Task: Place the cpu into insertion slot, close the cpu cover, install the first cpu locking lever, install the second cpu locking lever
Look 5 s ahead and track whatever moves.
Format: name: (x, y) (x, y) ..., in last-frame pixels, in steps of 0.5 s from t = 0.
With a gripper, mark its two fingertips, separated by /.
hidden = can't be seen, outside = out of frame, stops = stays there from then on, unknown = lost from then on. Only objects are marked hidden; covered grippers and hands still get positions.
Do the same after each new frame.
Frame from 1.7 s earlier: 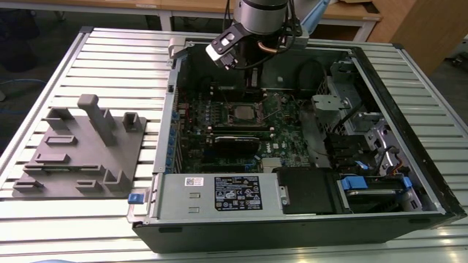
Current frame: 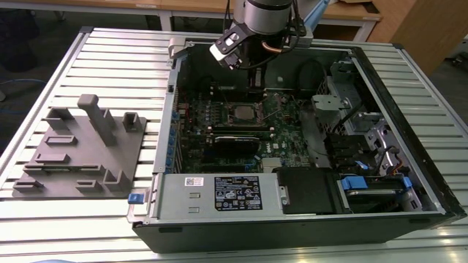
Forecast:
gripper: (252, 98)/(252, 98) (253, 98)/(253, 98) (253, 98)/(253, 98) (253, 98)/(253, 98) (255, 98)/(255, 98) (256, 96)/(256, 96) (257, 96)/(257, 96) (261, 96)/(261, 96) (266, 97)/(266, 97) (274, 97)/(274, 97) (274, 97)/(274, 97)

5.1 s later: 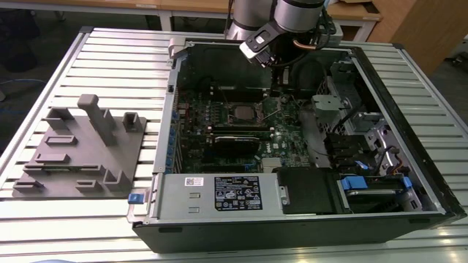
gripper: (274, 97)/(274, 97) (277, 97)/(277, 97) (281, 97)/(281, 97) (285, 97)/(285, 97) (287, 97)/(287, 97) (287, 98)/(287, 98) (288, 98)/(288, 98) (288, 101)/(288, 101) stops

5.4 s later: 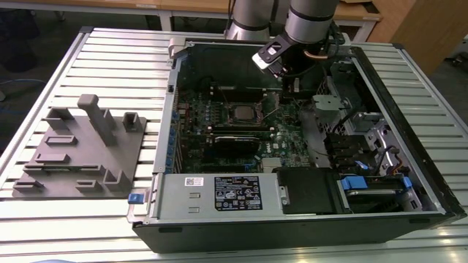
metal cpu cover: (269, 105) (263, 104) (254, 107) (244, 113) stops
gripper: (283, 103)/(283, 103) (276, 103)/(276, 103) (267, 103)/(267, 103) (261, 103)/(261, 103) (260, 103)/(260, 103) (257, 104)/(257, 104) (256, 104)/(256, 104) (252, 104)/(252, 104) (247, 105)/(247, 105) stops

